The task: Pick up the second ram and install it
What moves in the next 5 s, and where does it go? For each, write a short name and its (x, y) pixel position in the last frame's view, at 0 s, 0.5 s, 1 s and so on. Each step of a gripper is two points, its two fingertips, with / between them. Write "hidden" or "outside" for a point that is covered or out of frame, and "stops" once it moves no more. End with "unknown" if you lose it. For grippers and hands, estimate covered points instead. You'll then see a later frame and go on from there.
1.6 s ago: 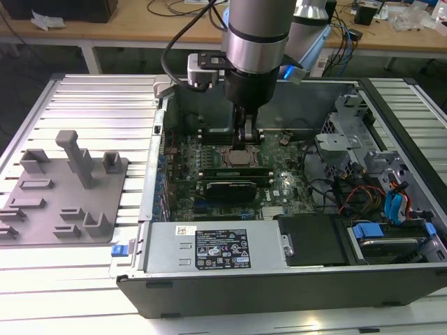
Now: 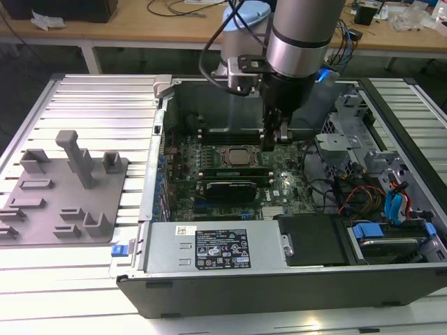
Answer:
gripper: (264, 158)/(264, 158) (263, 163)/(263, 163) (266, 168)/(266, 168) (265, 172)/(265, 172) (264, 174)/(264, 174) (264, 175)/(264, 175) (263, 176)/(263, 176) (263, 177)/(263, 177) (263, 176)/(263, 176) (264, 171)/(264, 171) (247, 172)/(247, 172)

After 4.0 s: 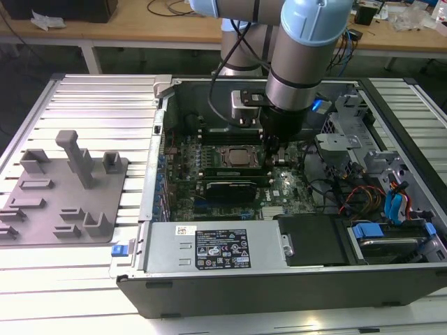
gripper: (263, 176)/(263, 176) (264, 171)/(264, 171) (247, 172)/(247, 172) (235, 172)/(235, 172) (226, 172)/(226, 172) (221, 174)/(221, 174) (220, 175)/(220, 175) (219, 177)/(219, 177) (219, 179)/(219, 179) (219, 180)/(219, 180) (220, 170)/(220, 170)

